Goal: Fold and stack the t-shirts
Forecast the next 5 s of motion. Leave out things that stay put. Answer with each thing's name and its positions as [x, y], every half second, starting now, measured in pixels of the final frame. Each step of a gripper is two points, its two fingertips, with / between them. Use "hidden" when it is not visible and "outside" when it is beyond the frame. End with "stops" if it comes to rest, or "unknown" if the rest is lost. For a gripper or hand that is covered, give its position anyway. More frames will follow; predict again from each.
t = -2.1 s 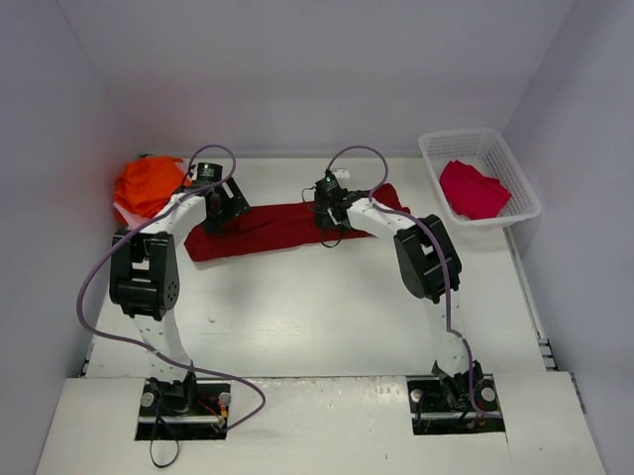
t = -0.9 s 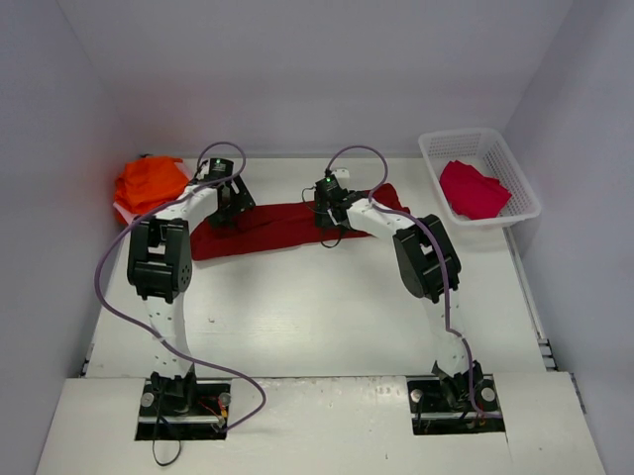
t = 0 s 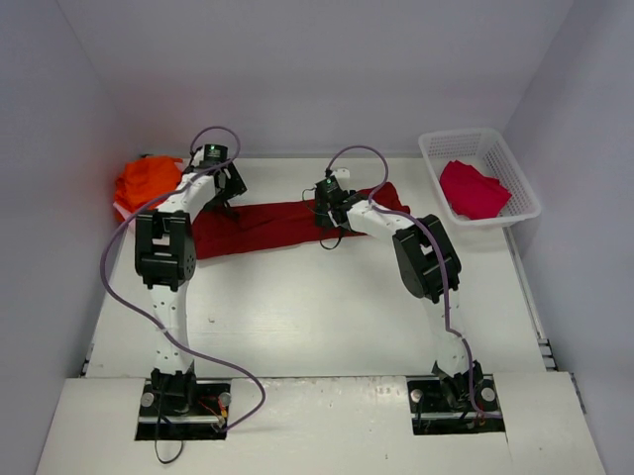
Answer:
dark red t-shirt: [292, 224] [292, 224] [294, 223] [294, 223] [294, 223] [294, 223] [294, 223] [295, 223] [299, 224] [303, 225] [307, 225]
robot's left gripper: [216, 206]/[238, 195] [212, 202]/[234, 189] [243, 211]/[266, 199] [236, 228]/[259, 215] [240, 227]/[263, 215] [245, 214]/[267, 202] [246, 198]/[267, 185] [238, 197]/[258, 183] [228, 179]/[251, 164] [242, 231]/[265, 216] [242, 233]/[263, 217]
robot's right gripper: [324, 223]/[341, 223] [325, 223]/[341, 223] [325, 223]/[341, 223] [325, 223]/[341, 224] [325, 223]/[341, 223] [325, 223]/[341, 224] [325, 223]/[341, 224] [325, 223]/[342, 224] [336, 228]/[353, 228] [346, 207]/[365, 207] [381, 197]/[400, 199]

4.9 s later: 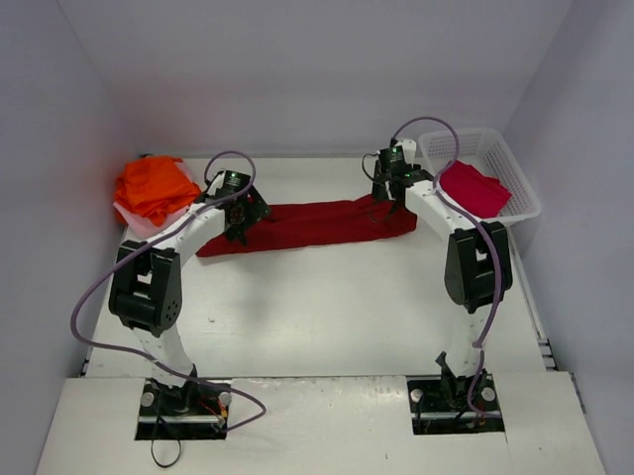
robot's left gripper: [243, 232]/[265, 216] [232, 236]/[252, 218] [237, 227]/[255, 210] [241, 216]/[259, 199] [242, 216]/[260, 199] [241, 216]/[260, 201] stops
robot's right gripper: [382, 197]/[400, 199] [377, 205]/[395, 206] [377, 217]/[395, 218] [379, 237]/[397, 238] [351, 286]/[372, 286] [360, 265]/[380, 266] [366, 259]/[385, 260] [377, 280]/[389, 281] [382, 282]/[382, 282] [397, 244]/[397, 244] [384, 254]/[393, 255]

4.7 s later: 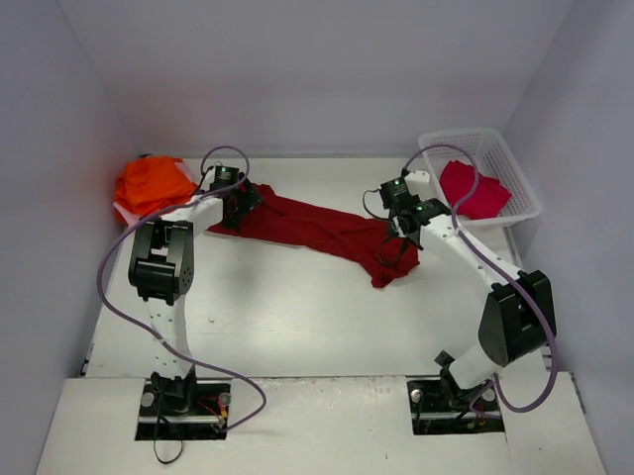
robot's right gripper: [398, 233]/[404, 234] [374, 265]/[384, 266] [372, 276]/[381, 278] [376, 278]/[376, 278] [392, 243]/[392, 243] [402, 229]/[402, 229] [415, 222]/[415, 222] [402, 222]/[419, 225] [392, 211]/[416, 215] [379, 209]/[404, 213] [381, 228]/[404, 234]

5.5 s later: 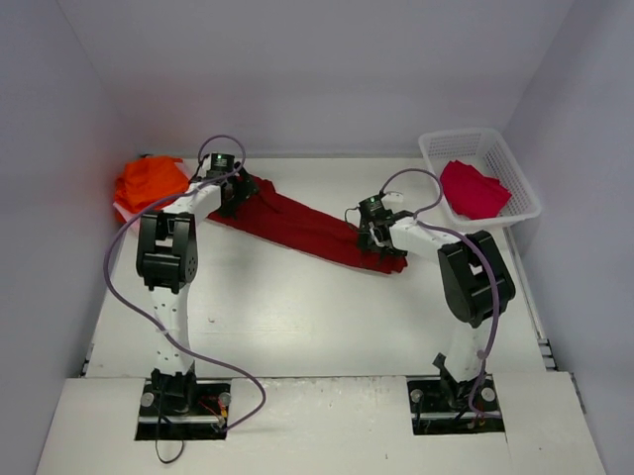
dark red t-shirt: [305, 228] [306, 238] [307, 250] [307, 259] [303, 265] [293, 270] [289, 273] [290, 274] [292, 276] [294, 277] [299, 274]
robot's left gripper: [237, 210]/[256, 195] [249, 203]/[269, 190] [272, 206]/[293, 195] [278, 207]/[299, 196] [278, 207]/[299, 197] [277, 208]/[299, 198] [275, 212]/[297, 202] [274, 212]/[296, 203] [274, 212]/[296, 203] [275, 211]/[297, 201] [286, 203]/[307, 192]
robot's right gripper: [369, 250]/[394, 254] [358, 278]/[384, 280] [336, 302]/[363, 303] [328, 317]/[356, 319] [326, 330]/[354, 332] [316, 341]/[344, 342] [292, 341]/[321, 339] [309, 334]/[338, 335] [313, 314]/[349, 316] [326, 282]/[362, 284] [325, 285]/[361, 287]

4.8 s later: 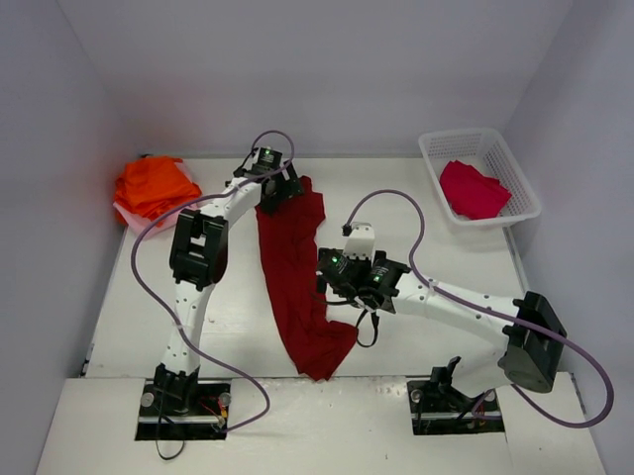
dark red t-shirt: [295, 276] [304, 271] [308, 266] stops
robot's left gripper: [281, 205]/[302, 195] [297, 196]/[316, 185] [311, 189]/[330, 180] [303, 189]/[324, 181] [285, 203]/[308, 194] [265, 263]/[290, 252] [276, 319]/[302, 311] [271, 347]/[297, 338] [279, 344]/[303, 334] [282, 342]/[299, 335] [276, 349]/[293, 343]
robot's right gripper: [326, 282]/[362, 284] [324, 286]/[360, 288] [324, 290]/[359, 291] [321, 293]/[357, 293] [322, 293]/[357, 293] [332, 298]/[367, 300] [328, 319]/[361, 322] [317, 338]/[351, 340] [318, 343]/[351, 344] [309, 337]/[340, 338] [305, 342]/[334, 343]

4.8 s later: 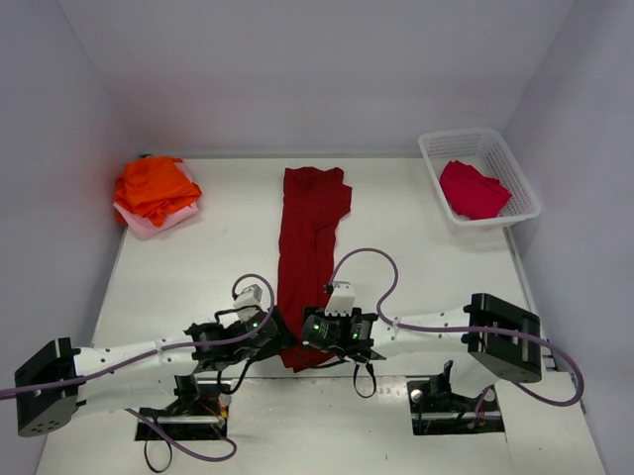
dark red t-shirt: [308, 264] [308, 264] [308, 264] [308, 263] [308, 258] [309, 250] [309, 243] [310, 239] [311, 234] [312, 231] [312, 229]
robot's left gripper: [278, 345]/[294, 338] [278, 351]/[294, 344] [284, 350]/[293, 346] [286, 348]/[286, 348] [290, 333]/[290, 333] [287, 318]/[287, 318] [283, 302]/[283, 302] [286, 296]/[286, 296] [284, 282]/[284, 282] [289, 276]/[289, 276] [290, 271]/[290, 271]
robot's right gripper: [307, 340]/[336, 340] [307, 346]/[331, 347] [317, 352]/[321, 352] [314, 351]/[316, 351] [311, 340]/[312, 340] [312, 325]/[314, 325] [315, 301]/[316, 301] [317, 293]/[318, 293] [314, 280]/[316, 280] [319, 276]/[320, 276] [320, 269]/[321, 269]

